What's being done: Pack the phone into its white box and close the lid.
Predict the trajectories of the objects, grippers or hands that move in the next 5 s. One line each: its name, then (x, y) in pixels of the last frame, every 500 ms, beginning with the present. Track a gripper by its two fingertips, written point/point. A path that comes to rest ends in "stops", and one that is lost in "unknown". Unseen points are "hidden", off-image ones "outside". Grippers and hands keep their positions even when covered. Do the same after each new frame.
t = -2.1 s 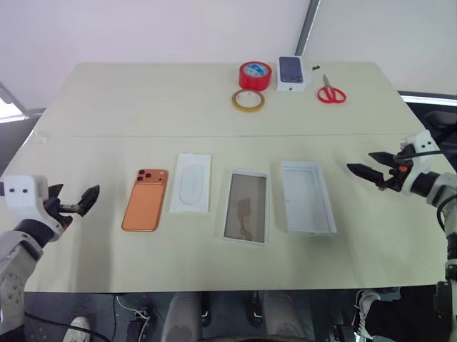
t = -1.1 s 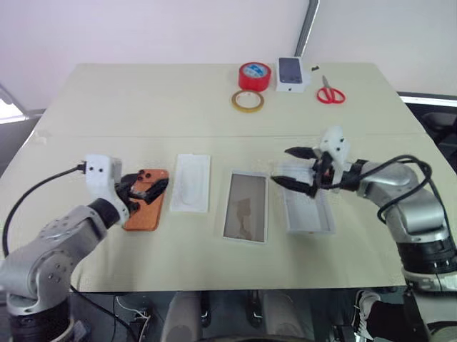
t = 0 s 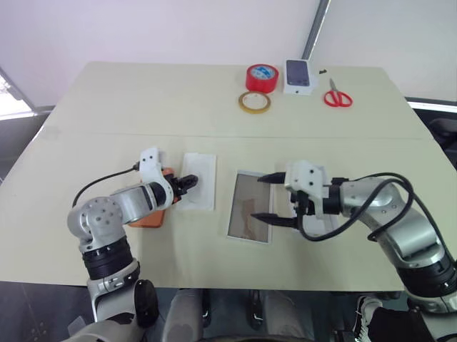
white insert tray: (197, 182) (203, 178) (198, 164) (197, 156) (221, 164) (225, 181) (231, 184) (229, 185) (227, 185) stops
white box base: (247, 207) (247, 205) (244, 196) (231, 183) stops
left gripper: (197, 177)/(189, 187) (192, 178)/(194, 186) (186, 164)/(186, 173) (184, 156)/(183, 165) (208, 164)/(208, 175) (214, 179)/(215, 192) (220, 178)/(219, 189) (220, 168)/(203, 172) (188, 190)/(164, 179) (189, 219)/(170, 197) (180, 215)/(159, 198)
right gripper: (251, 214)/(257, 180) (247, 246)/(251, 216) (242, 231)/(249, 222) (231, 212)/(239, 200) (251, 199)/(257, 169) (251, 198)/(259, 168) (251, 197)/(259, 169) (245, 189)/(252, 168) (229, 172)/(230, 169) (225, 171)/(227, 168) (215, 173)/(217, 170)

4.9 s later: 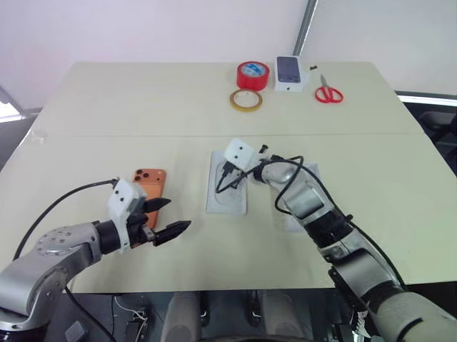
orange phone: (146, 199) (146, 199) (146, 199) (155, 197) (157, 192) (155, 193) (159, 192) (175, 186) (205, 179) (230, 174) (230, 177)
left gripper: (191, 222)/(171, 200) (134, 187)/(107, 188) (141, 199)/(118, 204) (161, 199)/(140, 205) (166, 201)/(152, 203) (161, 191)/(150, 199) (158, 190)/(153, 195) (171, 183)/(166, 188) (202, 176)/(197, 181) (228, 171)/(223, 176) (233, 173)/(222, 178)
right gripper: (224, 170)/(226, 167) (181, 187)/(182, 184) (161, 207)/(162, 203) (166, 205)/(166, 202) (166, 205)/(167, 202) (167, 206)/(168, 203) (172, 200)/(173, 196) (196, 187)/(196, 183) (238, 181)/(239, 178) (272, 176)/(273, 173) (271, 177)/(272, 175)

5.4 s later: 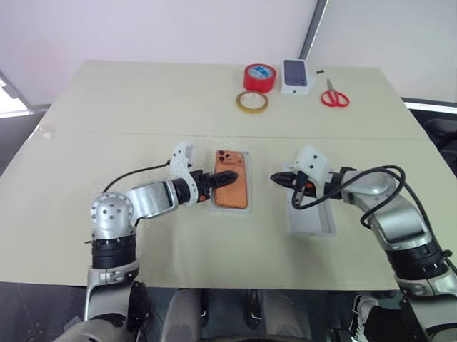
orange phone: (231, 179) (231, 180) (231, 180) (243, 182) (272, 192) (284, 196) (282, 195) stops
white box base: (231, 182) (231, 182) (231, 182) (243, 184) (273, 194) (285, 197) (283, 197) stops
white box lid with orange phone picture: (308, 197) (308, 197) (308, 197) (314, 200) (331, 206) (338, 209) (338, 207) (337, 205) (327, 193) (299, 159) (257, 142)
left gripper: (238, 175)/(222, 180) (211, 163)/(193, 166) (196, 177)/(193, 181) (224, 182)/(221, 185) (252, 191)/(250, 194) (264, 194)/(262, 197) (258, 188)/(256, 191) (235, 185)/(233, 188) (226, 188)/(224, 192) (212, 176)/(210, 179) (200, 166)/(198, 169)
right gripper: (270, 178)/(271, 176) (265, 176)/(266, 174) (252, 178)/(253, 175) (261, 185)/(261, 182) (289, 193)/(289, 190) (300, 196)/(301, 193) (308, 186)/(310, 183) (307, 188)/(323, 180) (301, 178)/(320, 174) (281, 149)/(294, 148) (246, 133)/(253, 135)

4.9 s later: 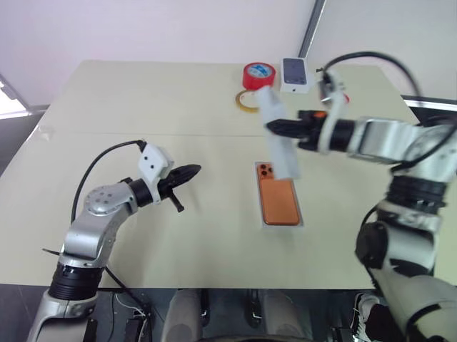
white box lid with orange phone picture: (277, 133) (242, 177) (258, 185) (265, 194) (269, 198) (274, 194) (278, 191) (281, 190) (283, 190) stops
left gripper: (201, 167)/(199, 170) (213, 170)/(211, 173) (247, 183)/(245, 186) (246, 175)/(243, 178) (240, 192)/(237, 195) (247, 201)/(245, 204) (255, 195)/(252, 198) (257, 192)/(255, 195) (259, 190)/(257, 193) (260, 190)/(258, 193) (258, 186)/(256, 188)
right gripper: (266, 125)/(273, 128) (231, 160)/(241, 168) (274, 152)/(282, 158) (294, 170)/(298, 169) (295, 181)/(296, 178) (294, 184)/(296, 181) (298, 186)/(299, 184) (301, 188)/(303, 185) (304, 191)/(305, 188) (305, 192)/(307, 189) (314, 189)/(315, 186)

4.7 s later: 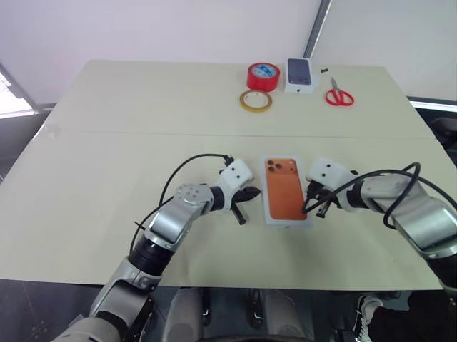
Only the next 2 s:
left gripper: (261, 190)/(259, 193) (256, 182)/(253, 185) (235, 165)/(233, 167) (217, 156)/(215, 159) (191, 157)/(189, 160)
right gripper: (306, 192)/(308, 189) (319, 187)/(321, 184) (319, 178)/(321, 175) (318, 167)/(319, 165) (319, 156)/(320, 153)

